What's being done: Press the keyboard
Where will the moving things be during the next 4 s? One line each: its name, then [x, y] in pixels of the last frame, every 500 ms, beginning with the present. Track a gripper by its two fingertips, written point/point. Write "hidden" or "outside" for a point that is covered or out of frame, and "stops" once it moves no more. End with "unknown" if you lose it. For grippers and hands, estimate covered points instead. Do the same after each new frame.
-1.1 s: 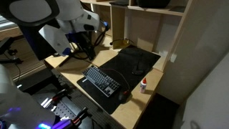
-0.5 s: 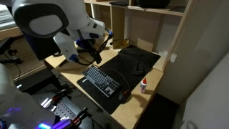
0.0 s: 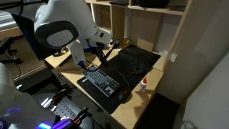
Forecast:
black robot gripper: [105, 67]/[107, 66] [107, 83]/[109, 82] [106, 95]/[108, 94] [103, 104]/[105, 103] [104, 106]/[106, 105] [105, 105]/[107, 104] stops

